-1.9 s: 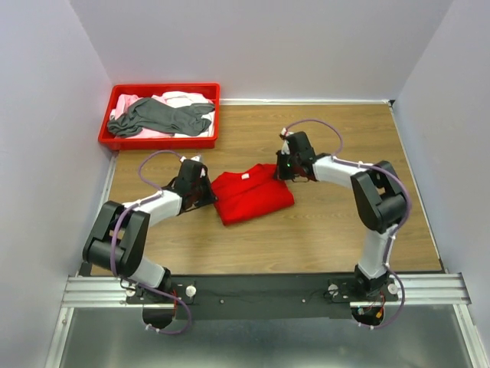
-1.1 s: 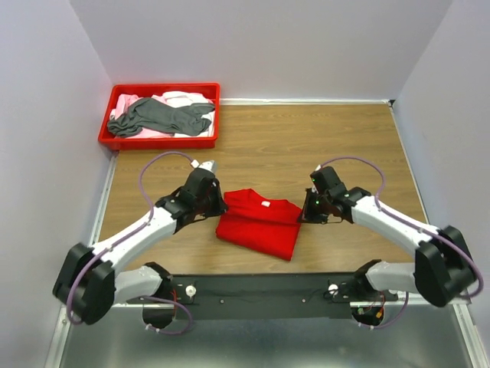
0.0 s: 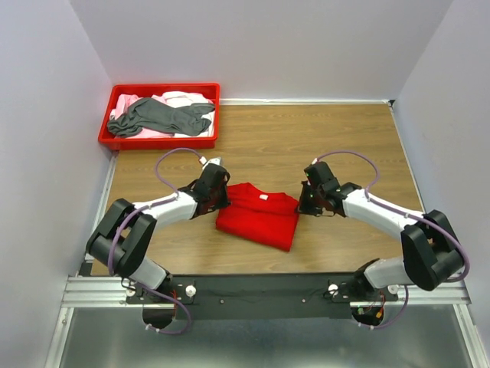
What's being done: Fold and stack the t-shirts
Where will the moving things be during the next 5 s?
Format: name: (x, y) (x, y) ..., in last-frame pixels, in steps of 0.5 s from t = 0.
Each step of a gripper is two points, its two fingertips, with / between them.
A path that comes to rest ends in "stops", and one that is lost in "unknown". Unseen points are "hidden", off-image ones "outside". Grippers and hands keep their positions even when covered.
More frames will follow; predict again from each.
red t-shirt: (258, 216) (259, 214) (259, 214) (260, 206) (261, 202) (262, 199) stops
robot's left gripper: (228, 200)/(228, 200) (219, 200)/(230, 198) (235, 187)/(239, 187) (238, 193)/(239, 192) (237, 175)/(242, 175) (242, 178)/(244, 178) (238, 166)/(242, 165) (237, 207)/(238, 207) (227, 198)/(232, 195) (202, 179)/(215, 177) (199, 184)/(215, 182)
robot's right gripper: (297, 210)/(297, 210) (292, 205)/(303, 206) (275, 200)/(279, 199) (282, 204)/(285, 204) (283, 179)/(286, 180) (291, 189)/(292, 191) (285, 176)/(286, 179) (281, 219)/(282, 222) (274, 200)/(276, 202) (248, 209)/(250, 212) (266, 173)/(270, 176)

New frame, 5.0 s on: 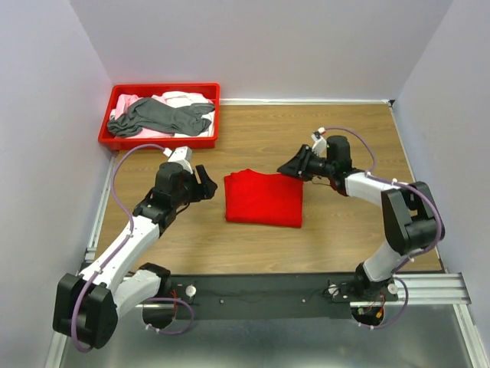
red t-shirt: (264, 199) (266, 199) (266, 199) (264, 190) (292, 158) (328, 129) (328, 129) (330, 127) (335, 124) stops
robot's right gripper: (277, 170)/(282, 173) (288, 182)/(294, 187) (296, 204)/(307, 209) (295, 213)/(296, 214) (332, 161)/(332, 161) (335, 129)/(350, 129) (327, 141)/(333, 142) (349, 148)/(354, 149) (336, 133)/(351, 134) (308, 134)/(322, 130) (304, 139)/(314, 135)

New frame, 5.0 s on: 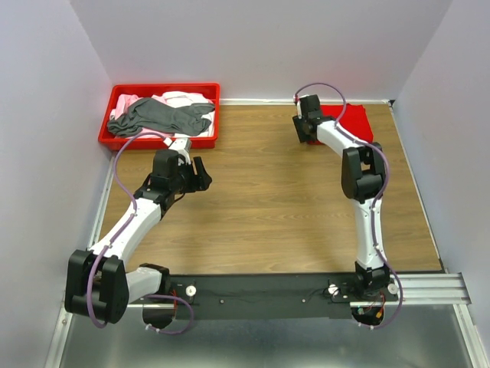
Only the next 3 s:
red t-shirt: (337, 124) (346, 120) (359, 116) (368, 113) stops
robot's left gripper: (195, 179)/(210, 178) (196, 182)/(211, 181) (196, 182)/(211, 181) (196, 181)/(211, 180) (180, 166)/(199, 164) (123, 163)/(147, 155) (101, 188)/(125, 175)
robot's right gripper: (304, 138)/(314, 135) (320, 134)/(320, 134) (341, 126)/(341, 126) (337, 125)/(352, 122) (350, 114)/(377, 118) (410, 155)/(442, 165) (396, 165)/(427, 174)

